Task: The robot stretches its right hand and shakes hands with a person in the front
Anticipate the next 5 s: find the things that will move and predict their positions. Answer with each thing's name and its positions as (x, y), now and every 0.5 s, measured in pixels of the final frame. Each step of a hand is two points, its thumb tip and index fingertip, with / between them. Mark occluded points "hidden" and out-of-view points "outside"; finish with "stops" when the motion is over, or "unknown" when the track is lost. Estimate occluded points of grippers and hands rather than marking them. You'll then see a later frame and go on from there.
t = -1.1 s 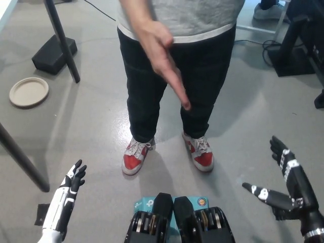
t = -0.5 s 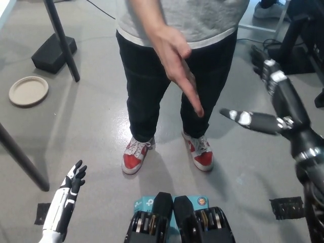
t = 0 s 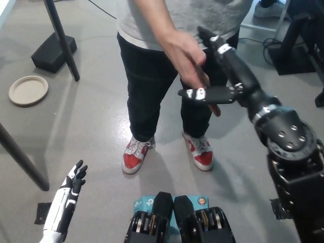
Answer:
left robot hand: (79, 179)/(82, 160) (80, 179)/(82, 159) (80, 178)/(82, 157) (81, 178)/(83, 157) (81, 178)/(83, 157) (82, 178)/(83, 158) (84, 173)/(84, 153) (84, 173)/(84, 153) (85, 171)/(85, 151) (85, 170)/(85, 150) (86, 168)/(86, 149)
right robot hand: (178, 93)/(198, 27) (163, 88)/(175, 34) (159, 58)/(165, 28) (167, 34)/(169, 21) (175, 46)/(179, 25) (178, 72)/(181, 55) (176, 55)/(180, 39) (183, 41)/(188, 25) (190, 39)/(196, 23) (187, 60)/(195, 38) (187, 69)/(203, 22)
human hand: (202, 60)/(219, 114) (223, 67)/(220, 104) (220, 63)/(207, 91) (236, 50)/(218, 79) (240, 60)/(222, 90) (224, 78)/(214, 101) (232, 67)/(220, 85) (253, 61)/(234, 84) (252, 50)/(236, 73) (235, 58)/(230, 73) (228, 42)/(231, 62)

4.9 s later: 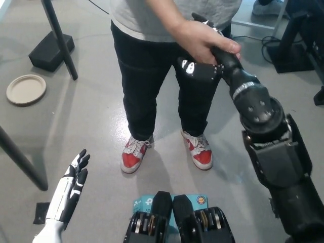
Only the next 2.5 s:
left robot hand: (86, 169)/(86, 149) (87, 166)/(86, 146) (89, 170)/(88, 151) (92, 183)/(92, 162) (94, 184)/(94, 164) (94, 183)/(94, 164)
right robot hand: (179, 59)/(192, 14) (222, 111)/(244, 54) (243, 160)/(269, 107) (241, 194)/(268, 151) (243, 185)/(274, 145) (241, 182)/(272, 141)
human hand: (239, 49)/(237, 60) (185, 15)/(207, 71) (123, 14)/(138, 69) (50, 40)/(42, 54) outside outside

